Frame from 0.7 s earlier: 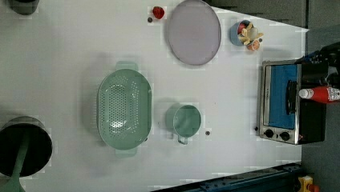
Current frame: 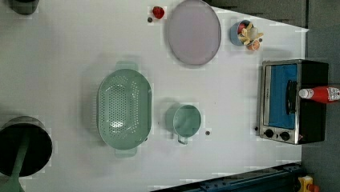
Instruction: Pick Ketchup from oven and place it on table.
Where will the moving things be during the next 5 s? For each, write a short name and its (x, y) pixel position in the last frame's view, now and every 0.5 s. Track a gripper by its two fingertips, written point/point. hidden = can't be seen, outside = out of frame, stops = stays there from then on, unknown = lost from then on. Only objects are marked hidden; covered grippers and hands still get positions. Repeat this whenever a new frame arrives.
red ketchup bottle: (322, 94) (322, 94) (322, 94) (322, 94) (322, 95) (323, 96) (324, 96) (330, 90) (334, 83) (301, 81) (262, 88)
black robot gripper: outside outside outside outside outside outside (328, 88)/(327, 108) outside outside outside (252, 78)/(274, 92)

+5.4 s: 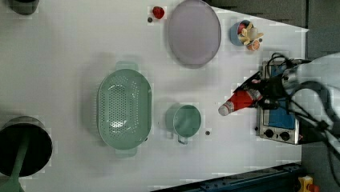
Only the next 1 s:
red ketchup bottle: (241, 101) (224, 106) (218, 106)
black robot gripper: (234, 92)/(251, 107) (219, 98)/(232, 113) (215, 94)/(227, 111)

